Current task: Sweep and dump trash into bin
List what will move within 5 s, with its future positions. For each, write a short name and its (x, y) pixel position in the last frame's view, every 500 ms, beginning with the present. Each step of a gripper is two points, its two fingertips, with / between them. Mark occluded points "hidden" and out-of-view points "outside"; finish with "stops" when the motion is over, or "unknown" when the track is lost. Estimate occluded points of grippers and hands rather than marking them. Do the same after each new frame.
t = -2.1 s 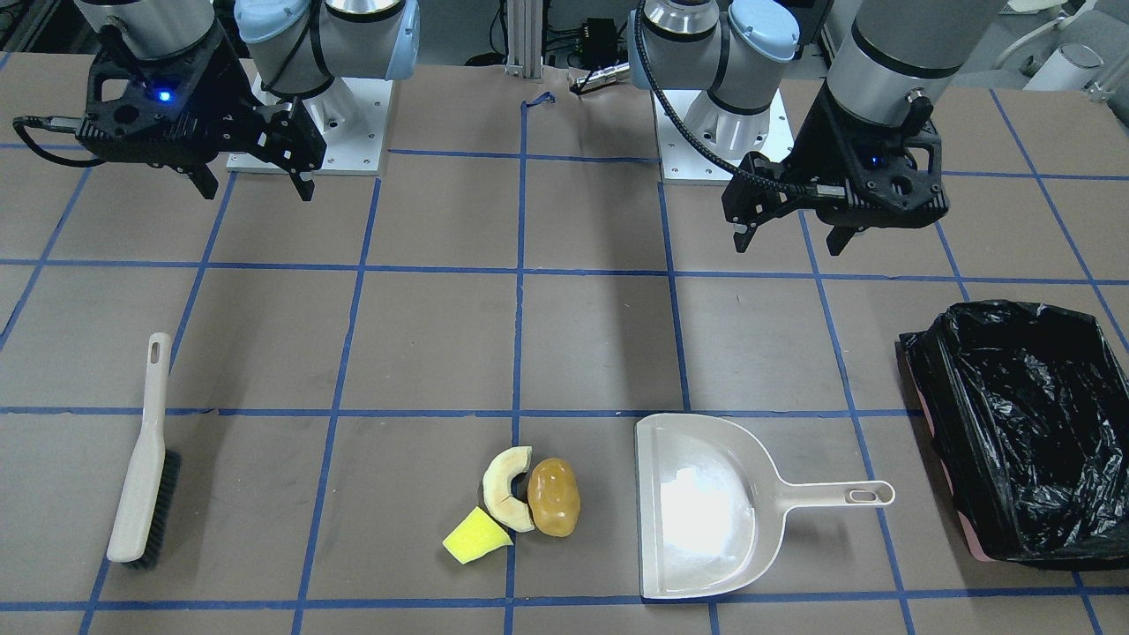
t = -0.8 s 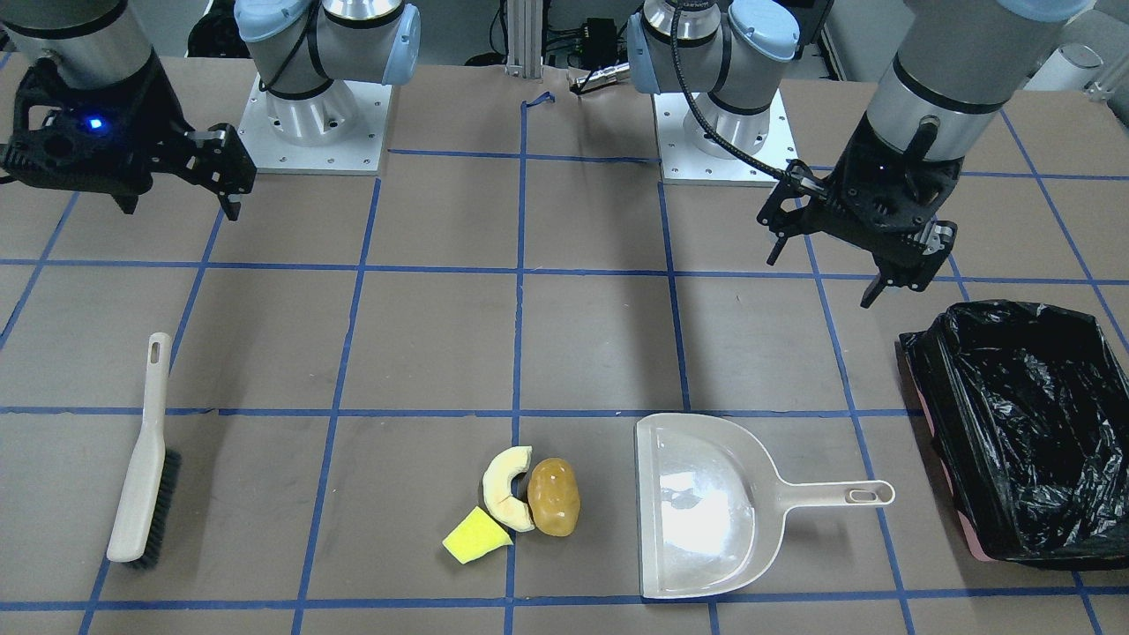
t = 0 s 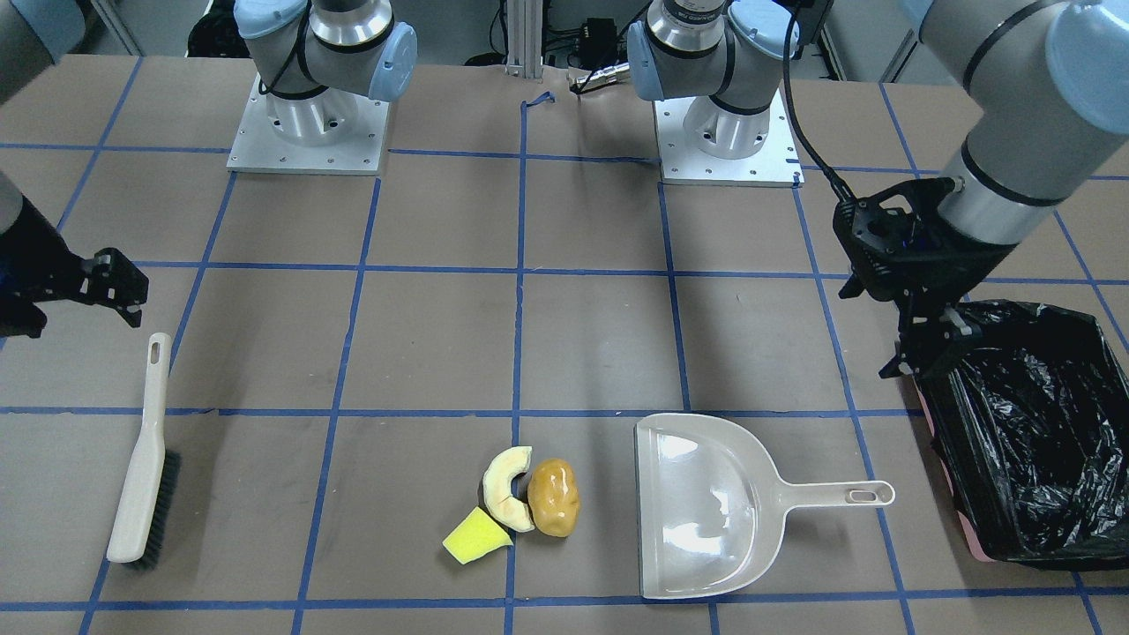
white hand brush with black bristles: (143, 466) (143, 466) (143, 466) (143, 466) (143, 466) (144, 466) (145, 466) (156, 476) (213, 487) (306, 496) (381, 499)
robot's left gripper: (882, 390)/(849, 317) (877, 456)/(859, 381) (863, 498)/(847, 424) (852, 522)/(837, 451) (844, 528)/(830, 457) (840, 522)/(829, 461) (837, 507)/(833, 482) (848, 508)/(844, 483) (853, 509)/(849, 484) (842, 515)/(837, 489) (833, 515)/(828, 490)
robot's right gripper: (142, 334)/(51, 344) (173, 371)/(97, 383) (182, 380)/(111, 389) (182, 379)/(114, 382) (190, 375)/(132, 377) (189, 369)/(147, 371) (180, 370)/(161, 371) (182, 375)/(163, 376) (243, 390)/(224, 390) (339, 397)/(321, 396) (410, 399)/(392, 399)

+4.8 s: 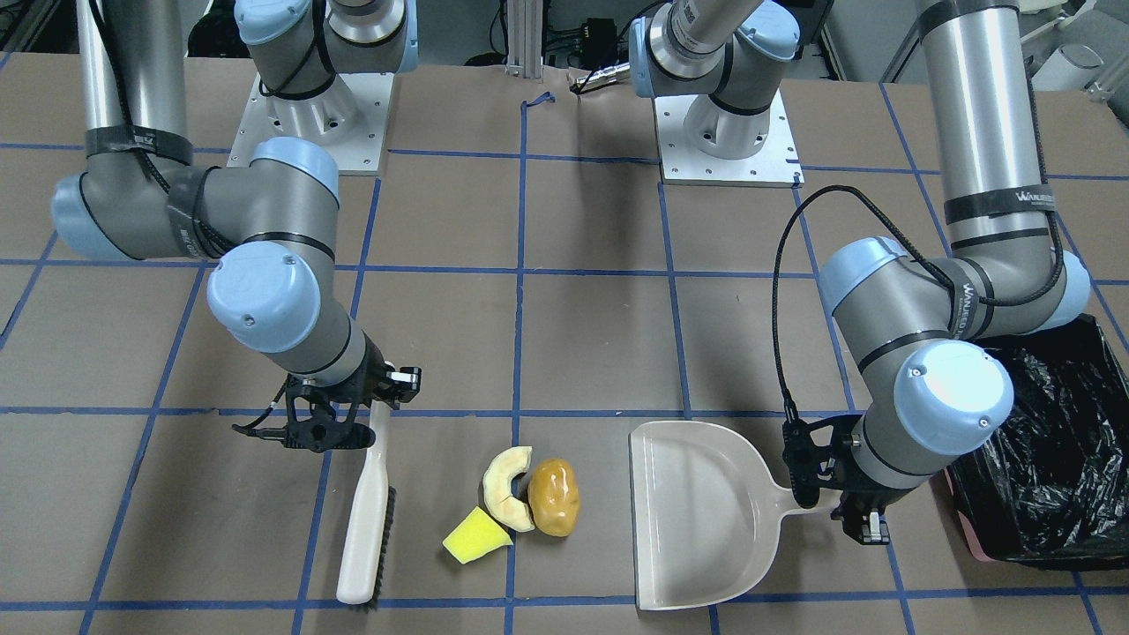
white hand brush with black bristles: (369, 503) (407, 491) (445, 479) (490, 483) (537, 491) (583, 499) (596, 506) (599, 513) (601, 520) (466, 507) (329, 494)
white dustpan: (716, 513) (715, 515) (713, 516) (713, 517) (713, 517) (713, 517) (714, 515) (716, 513) (718, 512) (801, 487) (885, 462)
yellow sponge piece: (476, 536) (481, 535) (486, 533) (522, 536) (567, 541) (612, 546) (639, 546) (661, 546) (682, 545) (765, 519) (849, 493)
pale curved peel: (505, 489) (506, 488) (508, 487) (543, 491) (588, 495) (633, 500) (658, 499) (676, 496) (695, 494) (775, 469) (855, 444)
brown potato: (554, 496) (556, 495) (557, 494) (589, 485) (629, 473) (669, 461) (686, 457) (696, 455) (706, 453) (787, 429) (870, 404)
robot's left gripper: (835, 515)/(830, 490) (832, 515)/(826, 490) (831, 515)/(825, 489) (831, 515)/(825, 489) (831, 515)/(825, 489) (831, 515)/(825, 490) (830, 515)/(824, 490) (829, 513)/(824, 488) (838, 513)/(833, 488) (898, 518)/(893, 492) (1025, 509)/(1020, 481)
robot's right gripper: (394, 400)/(375, 400) (440, 394)/(422, 393) (479, 381)/(462, 379) (533, 379)/(517, 375) (593, 395)/(577, 390) (635, 403)/(618, 398) (678, 408)/(660, 403) (693, 403)/(674, 398) (653, 411)/(635, 405) (504, 417)/(484, 412) (309, 394)/(288, 392)

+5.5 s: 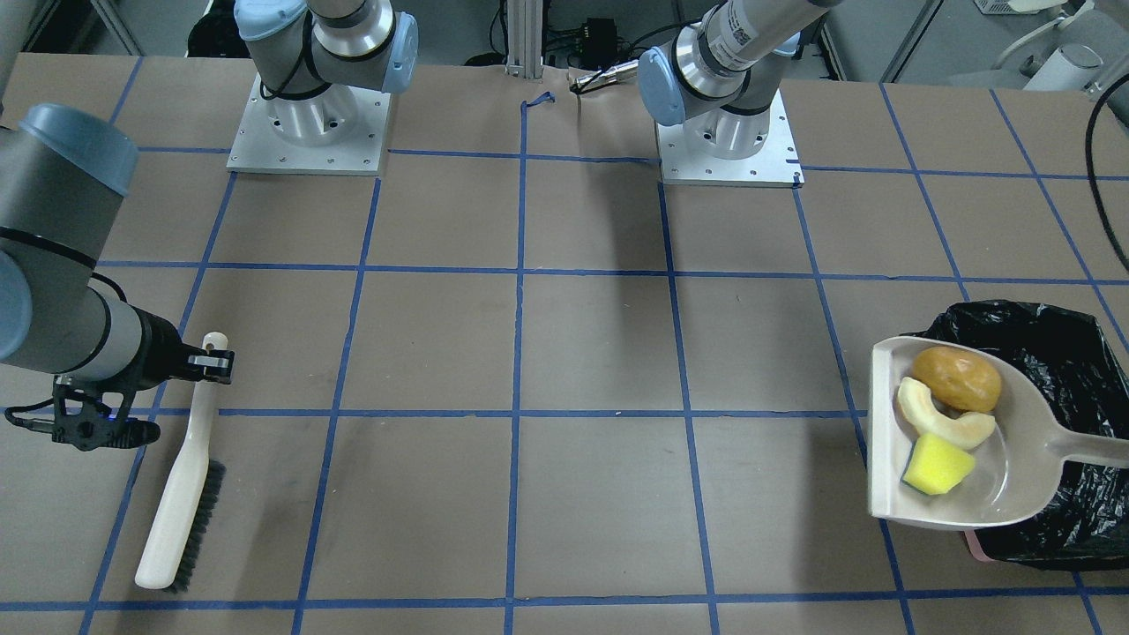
white hand brush with black bristles: (185, 480) (166, 465) (147, 452) (136, 462) (136, 468) stops
white dustpan: (974, 436) (1032, 406) (1088, 380) (1104, 386) (1119, 390) (1127, 395) (1127, 401) (1127, 406) (1127, 410) (1126, 413) (1109, 417)
yellow sponge piece: (937, 466) (1001, 432) (1063, 401) (1082, 407) (1098, 412) (1111, 417) (1116, 425) (1115, 433) (1056, 439) (1007, 444) hidden
pale curved peel: (940, 418) (1010, 391) (1077, 365) (1095, 370) (1114, 372) (1127, 376) (1127, 381) (1123, 387) (1064, 390) (1014, 393) (1013, 392)
brown potato: (956, 377) (1028, 354) (1097, 332) (1118, 337) (1125, 339) (1127, 342) (1127, 348) (1122, 353) (1049, 359) (988, 363) (988, 363)
robot's right gripper: (220, 370)/(201, 368) (191, 357)/(172, 356) (182, 356)/(163, 355) (173, 365)/(154, 365) (176, 369)/(156, 369) (169, 378)/(149, 378) (172, 382)/(152, 382) (167, 383)/(147, 383) (172, 381)/(110, 380) (118, 355)/(33, 350) (114, 294)/(19, 284)

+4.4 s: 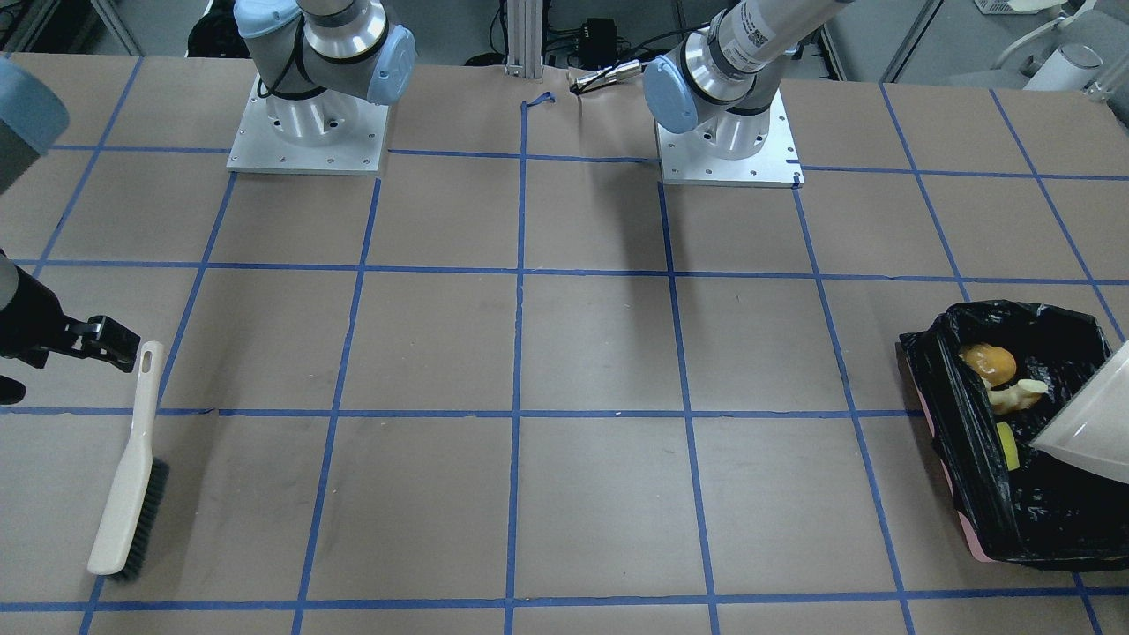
white dustpan: (1127, 413) (1112, 416) (1095, 420) (1027, 448) (910, 499) (824, 513) (761, 502) (739, 501) (738, 506) stops
robot's left gripper: outside outside outside outside (1070, 536)/(1061, 507) (944, 539)/(937, 510) (873, 529)/(871, 502) (865, 530)/(863, 504) (861, 534)/(859, 508) (859, 534)/(856, 506) (860, 539)/(855, 494)
robot's right gripper: (131, 363)/(49, 359) (104, 299)/(9, 290) (229, 282)/(133, 279) (277, 284)/(184, 287) (308, 264)/(218, 273) (315, 233)/(230, 241) (313, 229)/(228, 236) (310, 226)/(224, 229) (309, 229)/(224, 228) (309, 230)/(224, 229) (293, 231)/(205, 228)

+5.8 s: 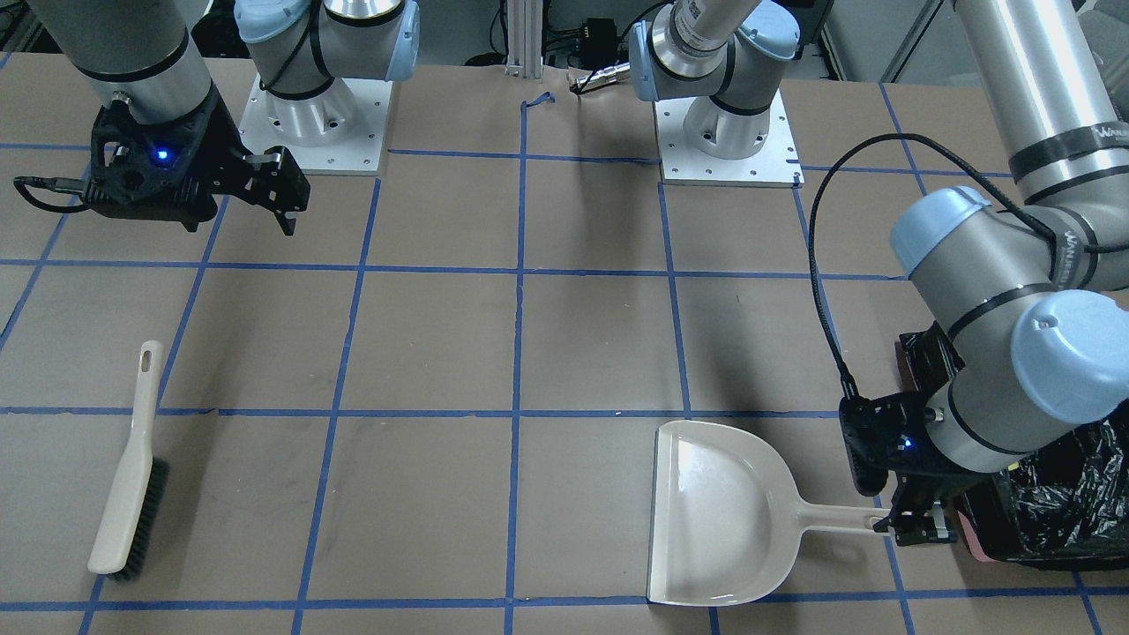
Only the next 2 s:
robot's left gripper: (865, 505)/(844, 447) (860, 448)/(811, 390) (849, 393)/(768, 347) (840, 321)/(751, 299) (846, 275)/(757, 263)

